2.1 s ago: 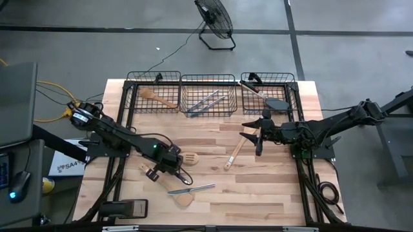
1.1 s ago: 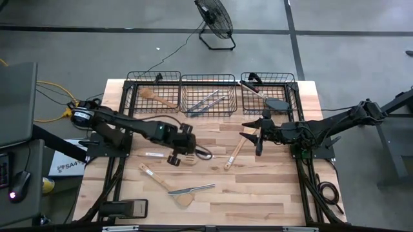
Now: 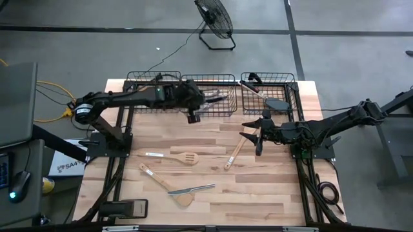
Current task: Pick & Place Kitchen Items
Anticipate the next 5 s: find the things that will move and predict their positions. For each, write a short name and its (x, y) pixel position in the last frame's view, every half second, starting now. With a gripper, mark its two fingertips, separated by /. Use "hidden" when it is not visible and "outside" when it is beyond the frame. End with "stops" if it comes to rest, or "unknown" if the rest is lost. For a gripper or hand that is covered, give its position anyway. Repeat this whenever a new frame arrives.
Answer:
silver table knife: (204, 102) (207, 96) (207, 94) (207, 94) (206, 97) (206, 99) (206, 101) (206, 101) stops
robot's left gripper: (203, 100)/(203, 101) (205, 93)/(205, 94) (205, 91)/(206, 92) (204, 94)/(204, 94) (203, 98)/(203, 99) (204, 99)/(204, 100) (205, 101)/(205, 102) (205, 102)/(206, 103) (205, 101)/(206, 103) (205, 100)/(205, 100) (206, 95)/(206, 95)

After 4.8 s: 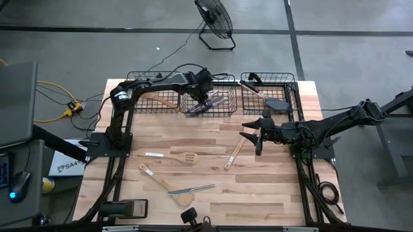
robot's left gripper: (206, 98)/(206, 98) (202, 95)/(202, 95) (191, 107)/(191, 107) (186, 123)/(186, 123) (181, 143)/(181, 143) (184, 159)/(184, 159) (189, 177)/(189, 177) (194, 185)/(194, 185) (193, 184)/(194, 189) stops
robot's right gripper: (240, 132)/(242, 125) (240, 133)/(242, 125) (240, 133)/(242, 126) (240, 138)/(241, 130) (240, 140)/(241, 133) (240, 142)/(241, 135) (241, 148)/(241, 140) (243, 151)/(242, 143) stops

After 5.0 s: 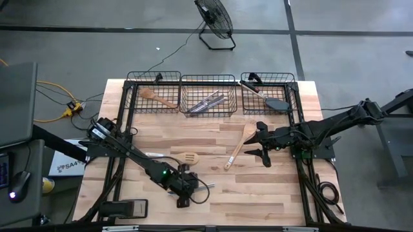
silver table knife: (191, 189) (191, 189) (191, 189) (192, 189) (191, 189) (191, 189) (192, 186) (193, 180) (201, 162) (207, 133) (209, 107)
robot's left gripper: (194, 185)/(194, 192) (195, 186)/(195, 193) (195, 184)/(194, 191) (191, 186)/(191, 188) (191, 188)/(191, 189) (192, 189)/(192, 190) (196, 187)/(196, 189) (202, 179)/(202, 180) (205, 153)/(206, 154) (209, 123)/(209, 124) (210, 99)/(210, 100)

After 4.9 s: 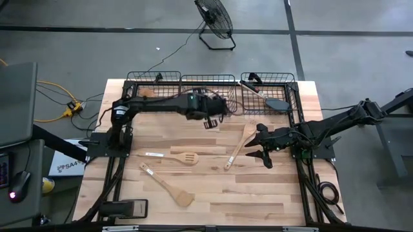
silver table knife: (209, 110) (208, 99) (207, 99) (206, 99) (206, 99) (206, 99) (206, 101) stops
robot's left gripper: (209, 103)/(209, 105) (212, 90)/(212, 91) (212, 93)/(213, 94) (211, 94)/(211, 95) (210, 94)/(210, 95) (211, 95)/(211, 96) (210, 97)/(211, 98) (208, 96)/(210, 100) (209, 90)/(211, 94) (214, 98)/(215, 102) (211, 102)/(212, 106)
robot's right gripper: (245, 154)/(245, 147) (244, 151)/(244, 143) (243, 146)/(244, 139) (243, 145)/(244, 138) (243, 144)/(244, 137) (242, 142)/(244, 135) (242, 142)/(244, 136) (243, 142)/(245, 136) (243, 142)/(245, 136) (246, 142)/(248, 135) (245, 140)/(246, 132)

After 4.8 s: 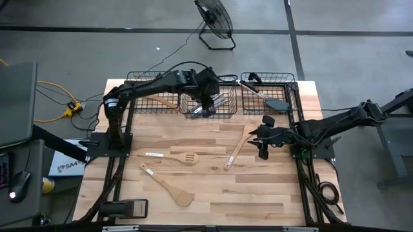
robot's left gripper: (212, 100)/(213, 104) (204, 106)/(206, 111) (197, 125)/(198, 130) (178, 129)/(179, 134) (172, 131)/(172, 136) stops
robot's right gripper: (247, 141)/(249, 134) (242, 140)/(242, 132) (246, 142)/(245, 135) (251, 145)/(249, 138) (255, 145)/(251, 137) (247, 143)/(241, 136) (244, 141)/(238, 134) (246, 144)/(239, 137) (246, 144)/(242, 140) (245, 146)/(244, 144) (244, 147)/(243, 144)

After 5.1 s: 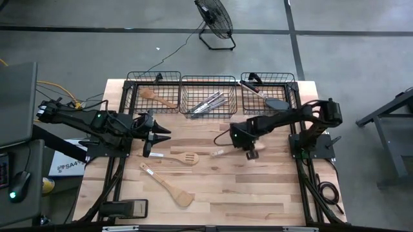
wooden spoon: (238, 149) (228, 150) (216, 143) (209, 131) (204, 127) (201, 127) stops
robot's left gripper: (171, 132)/(171, 137) (171, 132)/(171, 137) (172, 128)/(173, 133) (177, 127)/(178, 132) stops
robot's right gripper: (243, 149)/(242, 146) (233, 152)/(233, 150) (219, 147)/(219, 144) (213, 134)/(213, 133) (211, 135)/(211, 135) (212, 136)/(212, 136) (213, 135)/(213, 132) (211, 129)/(211, 128) (210, 128)/(210, 128) (215, 133)/(215, 133) (215, 126)/(215, 126)

